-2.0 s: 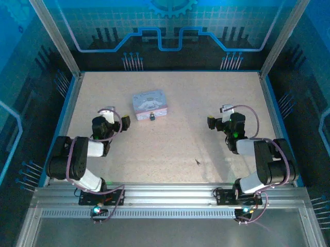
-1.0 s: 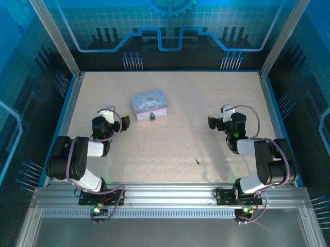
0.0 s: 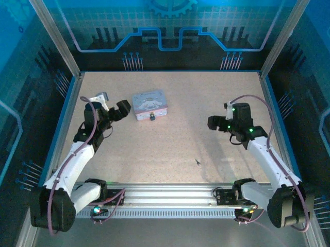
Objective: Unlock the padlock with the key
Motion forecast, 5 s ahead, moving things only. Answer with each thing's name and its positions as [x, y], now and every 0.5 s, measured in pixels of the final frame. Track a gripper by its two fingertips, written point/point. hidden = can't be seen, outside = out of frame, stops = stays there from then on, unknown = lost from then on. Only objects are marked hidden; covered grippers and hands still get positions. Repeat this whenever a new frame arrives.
robot's left gripper: [112, 109]/[127, 102] [142, 121]/[155, 118] [144, 122]/[157, 118] [144, 122]/[157, 118] [144, 122]/[157, 118] [144, 122]/[157, 118] [144, 122]/[157, 118] [153, 125]/[159, 113] [161, 122]/[160, 107] [168, 123]/[164, 110] [165, 121]/[163, 114]
robot's right gripper: [211, 120]/[227, 121] [197, 152]/[209, 151] [197, 162]/[205, 162] [197, 165]/[203, 165] [199, 165]/[203, 165] [200, 164]/[200, 164] [196, 156]/[196, 156] [189, 141]/[189, 141] [173, 125]/[173, 125] [164, 122]/[164, 122] [162, 123]/[162, 123]

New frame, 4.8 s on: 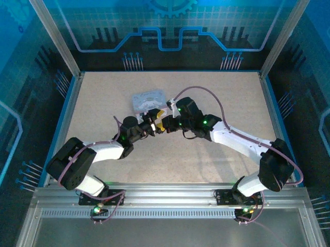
small metal key: hidden hidden [164, 122] [165, 121] hidden hidden hidden [159, 95] stops
robot's left gripper: [167, 121]/[164, 112] [165, 120]/[163, 115] [164, 118]/[164, 117] [164, 117]/[164, 117] [163, 99]/[163, 99] [162, 88]/[162, 88] [161, 87]/[162, 87] [161, 85]/[161, 85] [160, 84]/[160, 84] stops
robot's right gripper: [163, 122]/[163, 122] [162, 123]/[162, 123] [164, 124]/[164, 124] [166, 124]/[170, 123] [171, 112]/[176, 112] [169, 104]/[170, 103] [161, 102]/[162, 101] [159, 100]/[159, 99] stops

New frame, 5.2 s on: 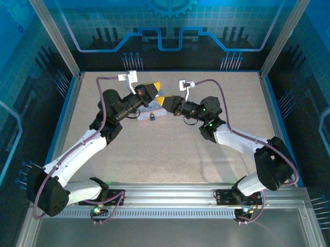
blue and pink tin box: [150, 105] [150, 105] [150, 105] [150, 105] [150, 105] [150, 105] [150, 105] [156, 107] [168, 114] stops
small blue padlock: [152, 117] [152, 117] [152, 117] [152, 117] [152, 117] [152, 117] [153, 117] [156, 119] [158, 125] stops
small metal key: [157, 95] [156, 95] [162, 102] [179, 118] [181, 124] [184, 126] [188, 125] [197, 120] [199, 123] [191, 124] [184, 121]
robot's left gripper: [159, 83]/[159, 83] [158, 83]/[158, 83] [146, 83]/[153, 81] [149, 88]/[156, 85] [154, 89]/[163, 85] [157, 93]/[168, 90] [161, 98]/[172, 96] [167, 103]/[179, 103] [176, 116]/[188, 117] [172, 107]/[183, 107] [164, 97]/[169, 97]
robot's right gripper: [157, 99]/[157, 98] [157, 98]/[157, 98] [164, 105]/[164, 105] [181, 122]/[181, 122] [184, 128]/[184, 128] [186, 129]/[186, 129] [190, 129]/[190, 129] [198, 124]/[198, 124] [201, 126]/[201, 126] [193, 129]/[193, 129] [183, 123]/[183, 123]

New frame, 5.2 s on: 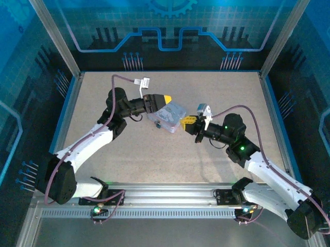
small metal key: [180, 119] [176, 114] [175, 111] stops
robot's left gripper: [168, 98]/[171, 98] [175, 102]/[177, 102] stops
robot's right gripper: [182, 121]/[182, 121] [178, 116]/[178, 116] [175, 112]/[175, 112] [175, 111]/[175, 111] [177, 113]/[180, 109] [178, 113]/[180, 109] [175, 114]/[176, 112] [174, 114]/[175, 111] [173, 113]/[174, 111] stops

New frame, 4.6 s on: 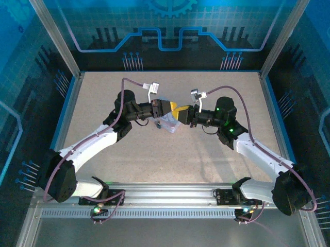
small metal key: [173, 110] [173, 110] [171, 108] [164, 105] hidden hidden hidden hidden hidden hidden hidden
robot's left gripper: [176, 105]/[176, 105] [176, 104]/[176, 104] [176, 104]/[176, 104] [158, 101]/[164, 102] [147, 128]/[157, 130] [151, 128]/[161, 130] [155, 128]/[163, 129] [156, 126]/[164, 128] [156, 125]/[163, 127] [159, 125]/[163, 127] [160, 126]/[164, 128]
robot's right gripper: [173, 113]/[174, 112] [173, 113]/[173, 113] [174, 112]/[174, 112] [179, 121]/[179, 121] [171, 119]/[171, 119] [165, 113]/[165, 113] [166, 117]/[166, 117] stops

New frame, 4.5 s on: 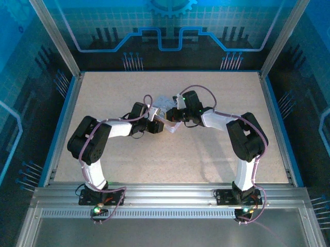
blue and pink tin box: [169, 114] [170, 113] [171, 113] [172, 113] [173, 112] [175, 112] [178, 114] [181, 117] stops
robot's left gripper: [159, 125]/[163, 127] [160, 126]/[164, 128] [160, 126]/[165, 127] [159, 124]/[164, 123] [159, 123]/[164, 123] [158, 122]/[164, 121] [150, 115]/[159, 114] [152, 112]/[161, 112] [160, 124]/[168, 127] [164, 126]/[170, 129] [167, 125]/[173, 128]
robot's right gripper: [166, 117]/[166, 117] [166, 117]/[166, 117] [166, 117]/[166, 117] [166, 116]/[166, 116] [166, 116]/[166, 116] [166, 116]/[166, 116] [168, 119]/[168, 119] [177, 122]/[177, 122] stops

